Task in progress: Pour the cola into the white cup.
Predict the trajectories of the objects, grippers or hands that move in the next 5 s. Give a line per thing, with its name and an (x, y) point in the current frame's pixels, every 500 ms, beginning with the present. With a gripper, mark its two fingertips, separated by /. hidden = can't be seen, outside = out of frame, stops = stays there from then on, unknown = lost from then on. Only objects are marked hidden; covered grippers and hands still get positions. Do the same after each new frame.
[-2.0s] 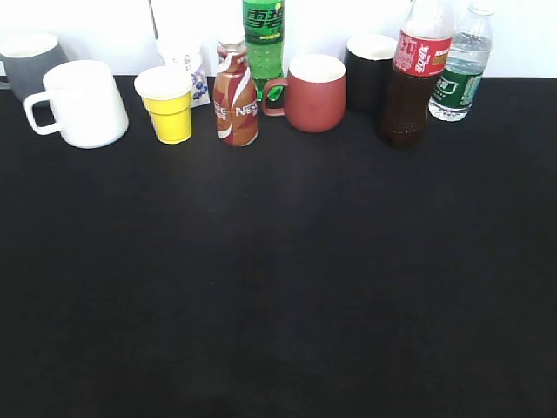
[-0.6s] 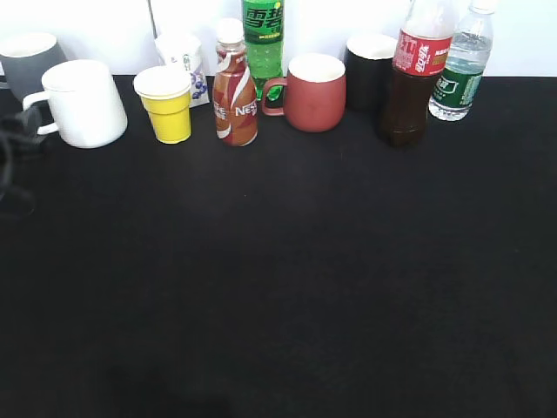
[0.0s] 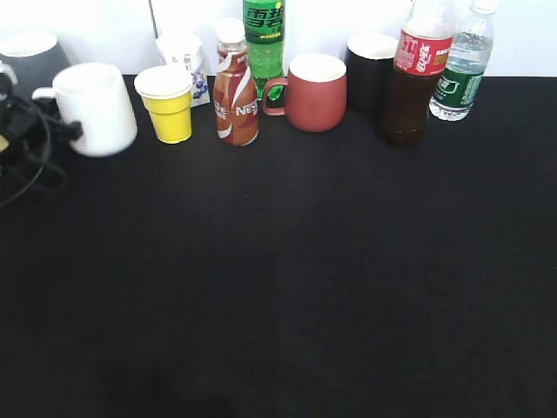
white mug: (94, 109) (76, 136) (70, 147) (71, 149) (72, 150) (72, 152) (90, 162) (128, 190) (134, 211) (135, 211) (136, 206)
cola bottle with red label: (417, 70) (417, 70) (417, 70) (417, 70) (417, 70) (418, 71) (379, 64) (282, 57) (238, 81) (234, 88) (234, 93)
robot's left gripper: (53, 99)/(58, 99) (12, 98)/(18, 99) (29, 105)/(35, 107) (30, 106)/(35, 108) (30, 109)/(36, 110) (31, 111)/(36, 112) (37, 114)/(42, 116) (113, 137)/(117, 141) (106, 160)/(110, 162) (105, 163)/(110, 165) (105, 153)/(110, 156)
robot's right gripper: outside outside outside (501, 78)/(554, 76) (391, 84)/(437, 78) (380, 89)/(410, 85) (383, 81)/(409, 72) (225, 98)/(245, 67) (257, 83)/(267, 47) (270, 70)/(276, 35) (271, 64)/(274, 30)

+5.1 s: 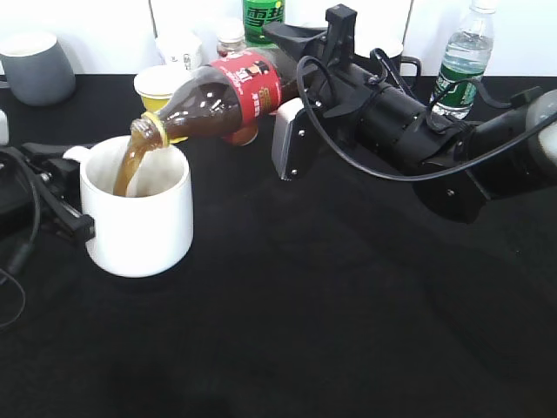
white mug: (136, 205) (136, 208) (132, 193) (129, 178) (88, 132) (79, 109) (90, 106) stops
cola bottle with red label: (233, 94) (234, 93) (263, 70) (292, 46) (305, 45) (305, 45) (316, 46) (349, 56) (381, 67) (399, 72) (399, 72)
robot's left gripper: (105, 154)/(110, 157) (105, 158)/(110, 161) (105, 159)/(110, 162) (96, 132)/(101, 134) (2, 107)/(8, 107) (35, 96)/(40, 95) (25, 105)/(49, 103) outside/(22, 83) (17, 85)/(48, 92) outside/(30, 104) outside
robot's right gripper: (271, 64)/(274, 30) (271, 62)/(274, 29) (271, 61)/(274, 27) (265, 70)/(286, 38) (264, 62)/(289, 58) (264, 62)/(290, 57) (270, 60)/(297, 53) (397, 32)/(426, 29) (370, 89)/(398, 85) (387, 102)/(435, 95) (535, 194)/outside

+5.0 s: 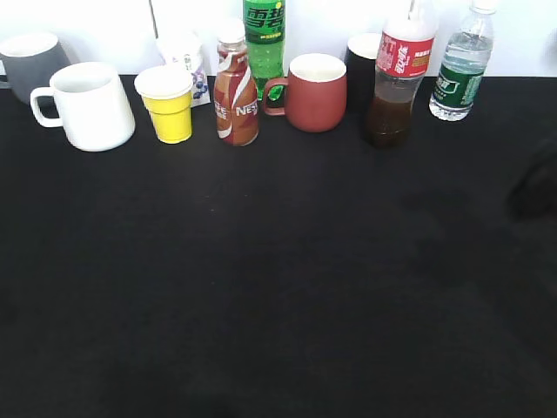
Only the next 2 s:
robot's right gripper: (521, 208)/outside outside outside outside outside

